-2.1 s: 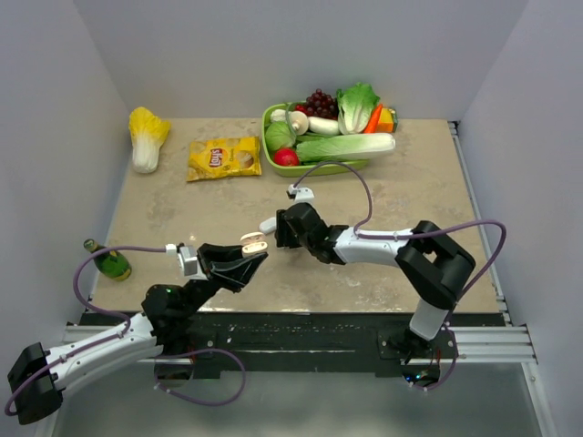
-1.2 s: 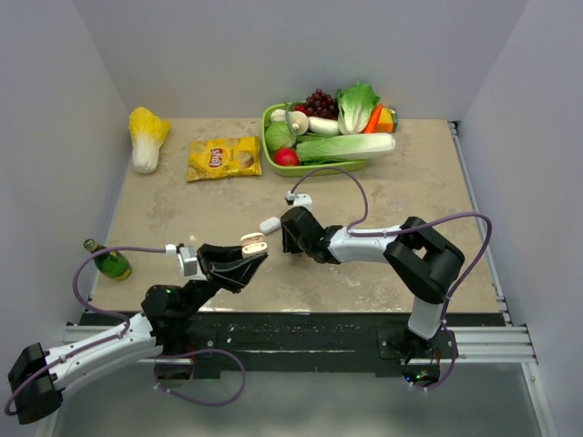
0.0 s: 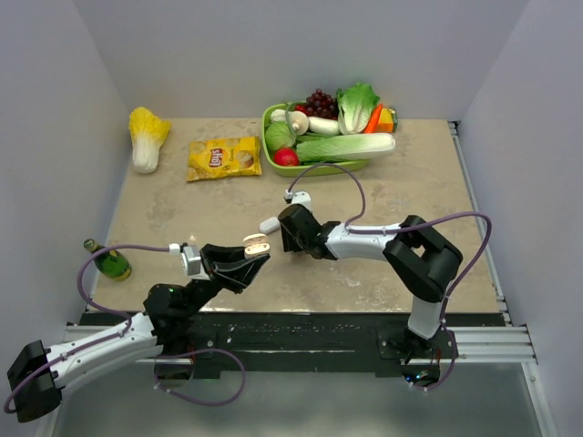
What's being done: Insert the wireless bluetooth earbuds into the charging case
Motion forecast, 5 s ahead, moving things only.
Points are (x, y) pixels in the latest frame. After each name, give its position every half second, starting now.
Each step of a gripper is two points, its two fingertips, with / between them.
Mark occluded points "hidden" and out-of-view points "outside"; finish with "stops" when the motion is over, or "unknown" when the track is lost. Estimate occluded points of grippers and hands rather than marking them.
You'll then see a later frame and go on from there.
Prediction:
robot's right gripper: (287, 241)/(300, 238) (286, 239)/(298, 236) (287, 241)/(299, 237) (287, 243)/(296, 239) (289, 243)/(294, 241) (293, 245)/(296, 243) (295, 248)/(298, 246) (292, 251)/(301, 246) (287, 248)/(297, 243) (290, 252)/(300, 246) (291, 252)/(296, 249)

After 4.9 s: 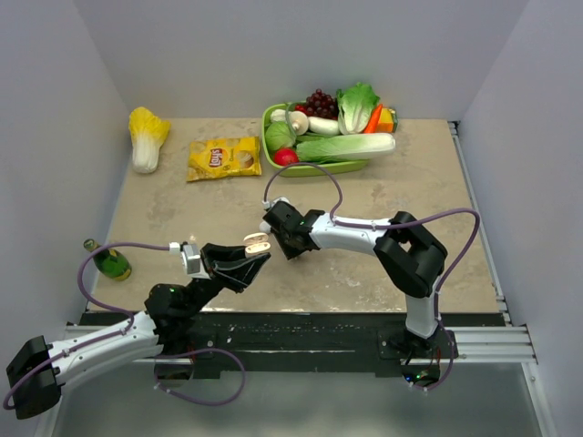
beige charging case: (257, 244) (257, 244) (255, 242) (262, 240) (277, 232) (294, 223) (302, 218) stops
robot's left gripper: (265, 245)/(269, 252) (265, 245)/(269, 252) (264, 243)/(268, 251) (267, 237)/(272, 245) (287, 247)/(292, 255) (301, 222)/(306, 231) (310, 218)/(315, 228) stops
robot's right gripper: (291, 252)/(297, 248) (292, 251)/(295, 249) (296, 239)/(300, 238) (319, 199)/(323, 198) (316, 212)/(319, 209) (317, 213)/(319, 210) (321, 202)/(323, 198) (317, 208)/(319, 204) stops

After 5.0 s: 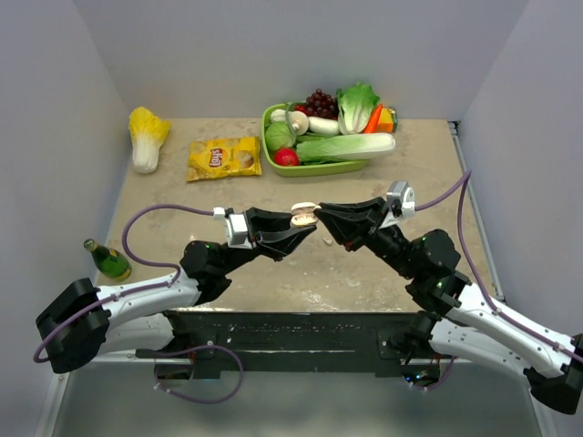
robot's right gripper: (315, 208)/(318, 205) (312, 214)/(318, 206) (320, 209)/(332, 194) (324, 201)/(340, 193) (322, 206)/(337, 197) (316, 209)/(330, 199) (315, 211)/(329, 202) (316, 215)/(329, 204) (315, 218)/(328, 207) (307, 223)/(319, 212) (308, 221)/(321, 211)

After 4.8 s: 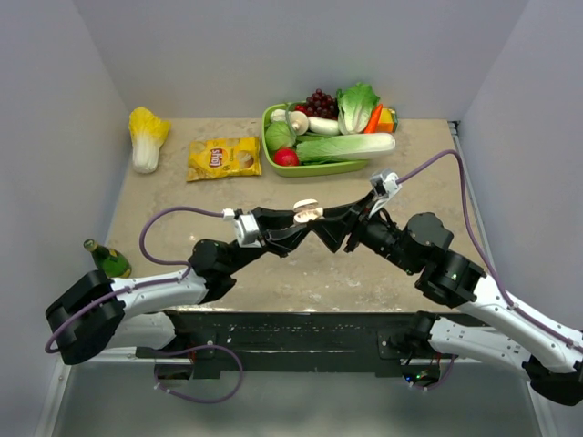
beige charging case: (306, 211) (308, 209) (308, 208) (310, 208) (311, 208) (311, 208) (310, 208) (309, 207) (309, 206) (301, 209) (271, 214)
beige earbud 1: (319, 211) (320, 209) (320, 208) (322, 208) (322, 208) (322, 208) (322, 207) (321, 207) (318, 208) (307, 212) (278, 216)
robot's left gripper: (313, 211)/(318, 221) (314, 208)/(319, 218) (314, 208)/(319, 218) (315, 207)/(320, 217) (316, 207)/(321, 216) (316, 207)/(321, 217) (316, 207)/(321, 216) (315, 207)/(321, 216) (316, 207)/(321, 216) (313, 206)/(319, 215) (278, 213)/(284, 222)
robot's right gripper: (307, 222)/(320, 212) (314, 219)/(328, 209) (312, 218)/(326, 208) (309, 218)/(323, 208) (315, 216)/(330, 206) (312, 218)/(327, 209) (310, 218)/(326, 209) (309, 218)/(325, 209) (303, 220)/(318, 210) (318, 213)/(333, 202) (322, 229)/(342, 224)

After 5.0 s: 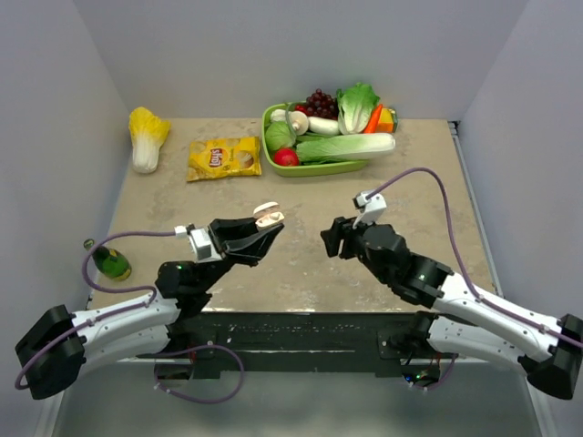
beige charging case: (269, 215) (281, 242) (272, 247) (270, 247) (269, 247) (268, 247) (268, 247) (267, 247) (268, 247) (268, 247) (273, 246)
beige earbud 1: (276, 217) (287, 245) (278, 249) (276, 249) (275, 249) (275, 249) (275, 249) (274, 249) (274, 249) (275, 249) (280, 249)
robot's left gripper: (277, 214)/(283, 223) (287, 242)/(291, 251) (278, 246)/(282, 255) stops
robot's right gripper: (321, 232)/(341, 227) (323, 252)/(337, 248) (330, 252)/(330, 252) (328, 240)/(331, 240) (329, 229)/(333, 229) (325, 223)/(338, 223) (319, 231)/(332, 229) (319, 229)/(330, 228) (321, 229)/(330, 228) (324, 231)/(329, 230) (327, 204)/(333, 204)

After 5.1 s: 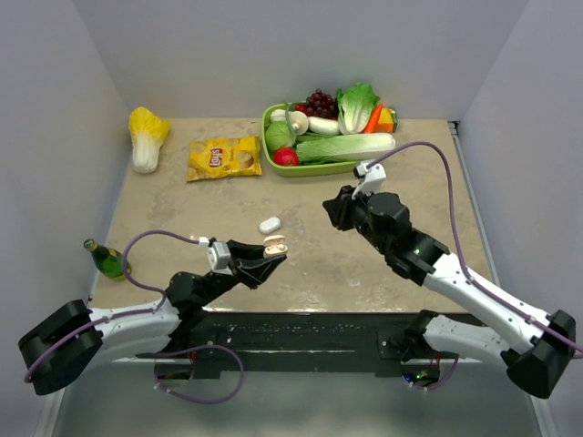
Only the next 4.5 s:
beige charging case: (275, 246) (297, 225) (305, 216) (312, 208) (309, 205) (306, 202) stops
beige earbud 1: (281, 249) (303, 227) (311, 219) (319, 211) hidden hidden hidden hidden hidden hidden
robot's left gripper: (281, 246)/(285, 254) (302, 225)/(307, 234) (319, 212)/(324, 221) (319, 207)/(324, 217) (308, 199)/(314, 208) stops
robot's right gripper: (326, 202)/(331, 201) (327, 202)/(332, 199) (323, 199)/(327, 195) (312, 184)/(318, 181) (312, 180)/(318, 177) (303, 187)/(309, 184) (294, 193)/(300, 190) stops

